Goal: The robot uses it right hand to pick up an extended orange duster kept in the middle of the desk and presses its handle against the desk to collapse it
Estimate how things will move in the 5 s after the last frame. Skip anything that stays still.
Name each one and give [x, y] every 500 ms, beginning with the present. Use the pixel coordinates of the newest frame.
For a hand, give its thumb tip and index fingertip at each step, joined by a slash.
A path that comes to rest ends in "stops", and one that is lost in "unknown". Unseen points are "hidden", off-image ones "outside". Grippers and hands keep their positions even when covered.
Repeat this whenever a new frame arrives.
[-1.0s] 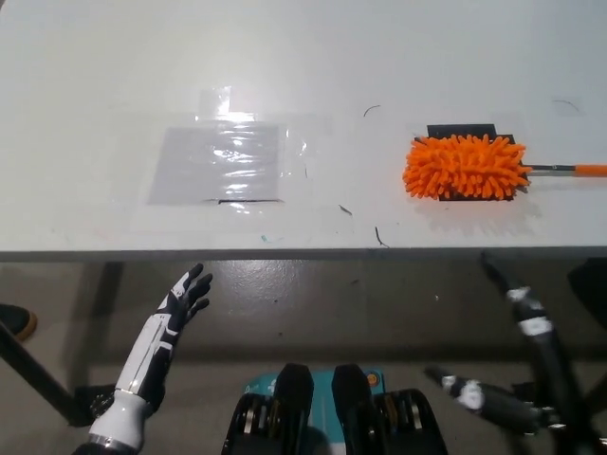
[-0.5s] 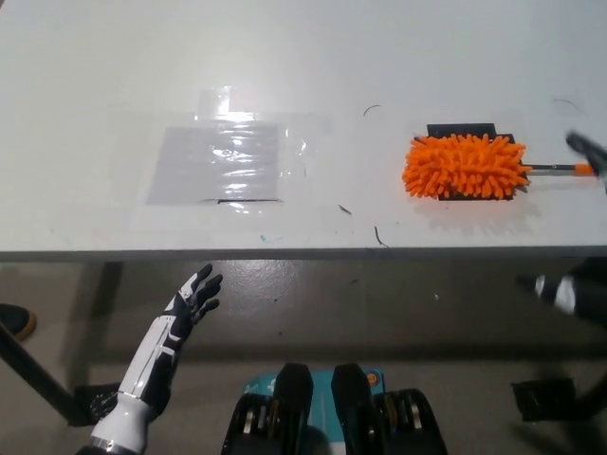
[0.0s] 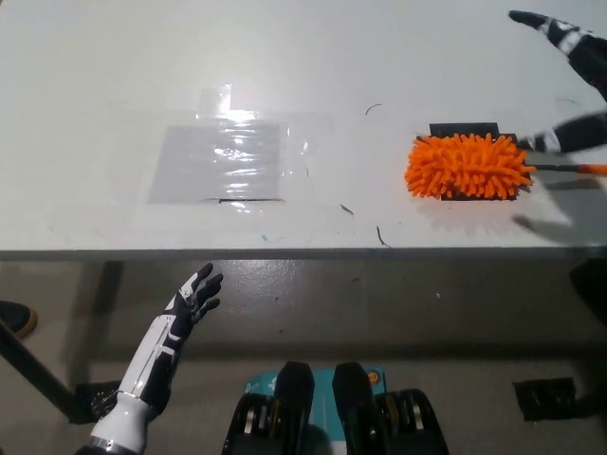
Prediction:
orange duster: [491, 168] [491, 168] [491, 168] [491, 168] [488, 160] [486, 117] [493, 39] hidden [470, 1] [476, 4] [490, 5]
right hand: [518, 144]/[510, 14] [495, 148]/[480, 59] [463, 180]/[446, 104] [466, 198]/[447, 123] [476, 189]/[467, 125] [472, 137]/[477, 92] [474, 59]/[492, 26] [520, 0]/[533, 0] [469, 0]/[493, 0] [470, 0]/[503, 0] [484, 0]/[522, 0]

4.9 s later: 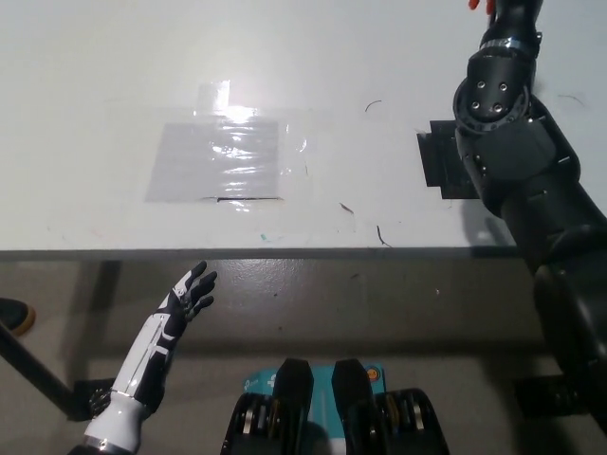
orange duster: [487, 3] [499, 11] [512, 53] [549, 91] [531, 31] hidden [472, 8] [463, 117] [462, 143] stops
left hand: [204, 263]/[215, 273] [204, 263]/[215, 273] [203, 263]/[215, 272] [203, 262]/[214, 272] [203, 262]/[214, 272] [203, 263]/[214, 273] [202, 264]/[213, 274] [201, 264]/[213, 274] [203, 264]/[215, 274] [204, 264]/[216, 274] [208, 249]/[220, 259]
right hand: [484, 0]/[520, 0] [484, 0]/[533, 0] [487, 52]/[540, 43] [530, 82]/[578, 79] [510, 20]/[563, 17] outside [472, 44]/[479, 0] [464, 136]/[447, 75] [412, 120]/[394, 28] [395, 153]/[383, 36] [394, 331]/[402, 208]

